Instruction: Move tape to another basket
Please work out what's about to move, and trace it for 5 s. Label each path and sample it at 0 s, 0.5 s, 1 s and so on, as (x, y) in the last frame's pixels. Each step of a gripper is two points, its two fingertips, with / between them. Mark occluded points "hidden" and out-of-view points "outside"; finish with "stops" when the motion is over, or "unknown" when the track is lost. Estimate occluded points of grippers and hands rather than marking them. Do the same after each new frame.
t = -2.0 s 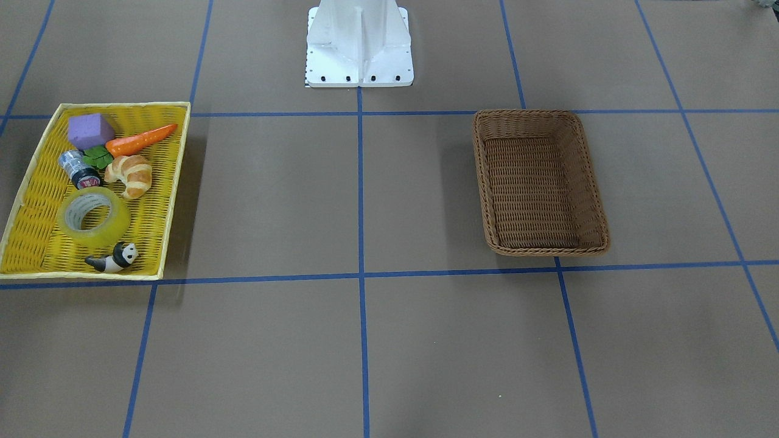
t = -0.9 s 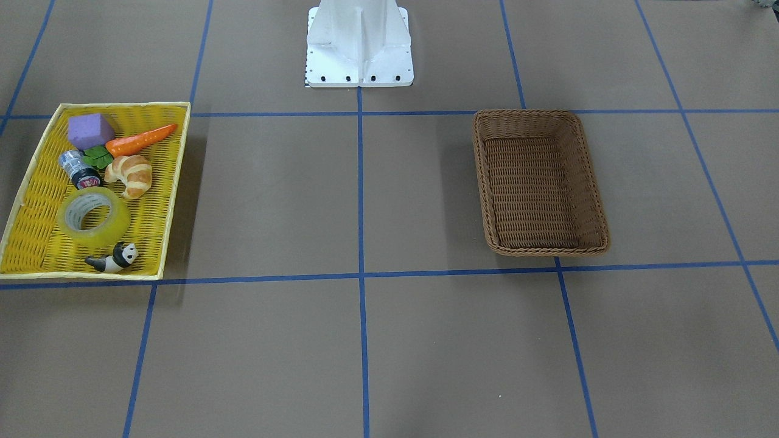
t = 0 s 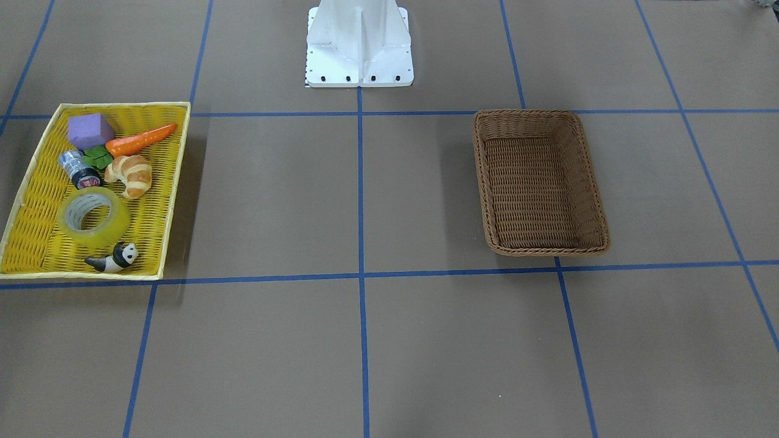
robot's right gripper: outside outside outside outside outside (29, 205)/outside (60, 205)/(13, 231) (77, 207)/(33, 232) (85, 207)/(43, 232) (87, 209)/(48, 232) (71, 222)/(58, 229)

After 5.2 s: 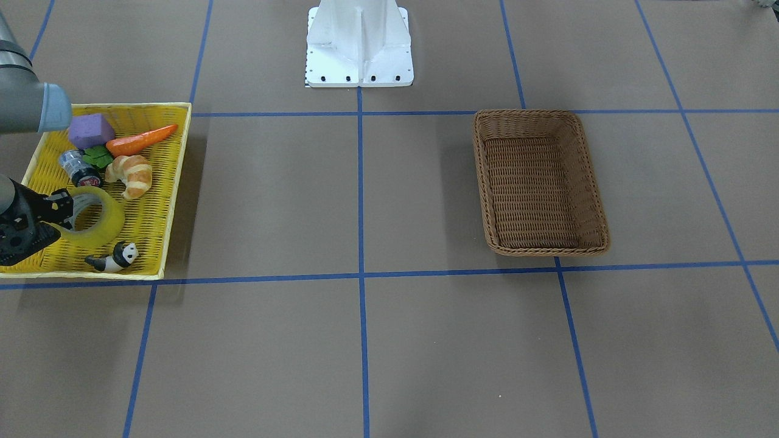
yellow tape roll: (90, 217) (87, 203) (95, 190) (137, 178) (178, 167) (229, 145) (292, 109) (344, 77) (371, 55) (374, 41) (378, 28)
robot's left gripper: outside outside outside outside outside/(765, 179) (747, 188)/(710, 169) (670, 171)/(648, 145) (544, 140)/(546, 109) (435, 85)/(444, 54) (400, 51)/(407, 18) (393, 47)/(396, 24)
robot's right gripper: (70, 223)/(60, 228) (66, 213)/(55, 220) (69, 206)/(59, 214) (105, 208)/(95, 215) (159, 188)/(150, 195) (204, 160)/(196, 168) (278, 128)/(273, 137) (338, 96)/(333, 106) (363, 72)/(358, 82) (370, 53)/(365, 63) (372, 47)/(367, 57)

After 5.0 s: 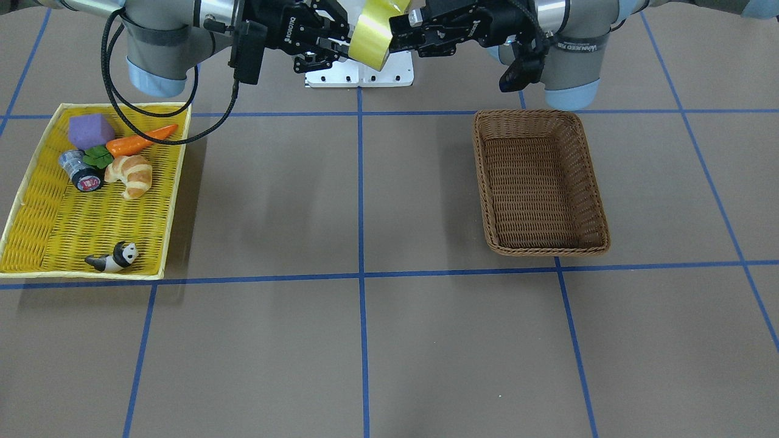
yellow tape roll: (379, 27) (374, 30) (369, 33) (366, 35) (370, 35) (374, 35) (381, 37) (387, 39) (421, 76) (461, 122) (503, 161)
robot's left gripper: (392, 47)/(395, 25) (395, 47)/(396, 36) (406, 52)/(410, 25) (404, 44)/(409, 10) (398, 39)/(402, 9) (394, 38)/(397, 12) (391, 32)/(392, 18) (393, 31)/(394, 21) (396, 31)/(397, 23) (422, 84)/(421, 76) (500, 155)/(494, 150)
robot's right gripper: (372, 47)/(367, 57) (362, 45)/(357, 55) (350, 50)/(346, 61) (352, 56)/(348, 66) (355, 59)/(351, 69) (362, 54)/(358, 64) (380, 52)/(372, 67) (377, 35)/(355, 77) (335, 55)/(312, 95) (224, 116)/(199, 150) (89, 203)/(54, 232)

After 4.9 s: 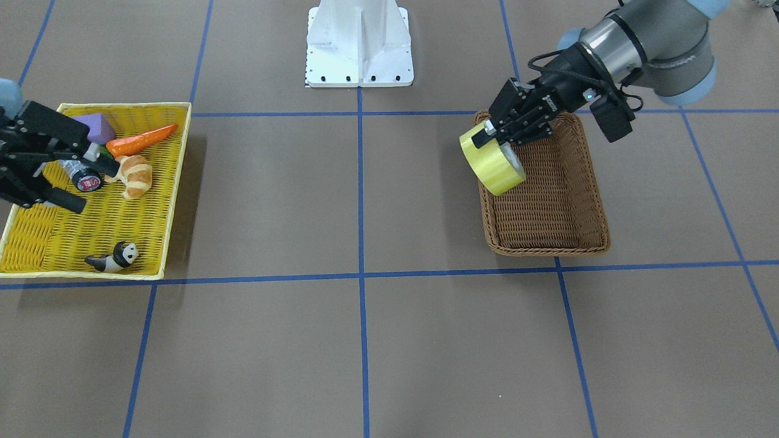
yellow tape roll: (493, 158) (537, 172) (564, 180) (546, 175) (529, 171) (519, 168) stops
robot's left gripper: (481, 148)/(475, 142) (537, 166)/(529, 162) (552, 169)/(542, 166) (533, 157)/(523, 155) (541, 162)/(514, 158) (595, 171)/(550, 166) (746, 174)/(694, 165) outside outside outside outside
robot's right gripper: (114, 183)/(82, 214) (12, 264)/outside outside outside outside outside outside outside outside outside outside

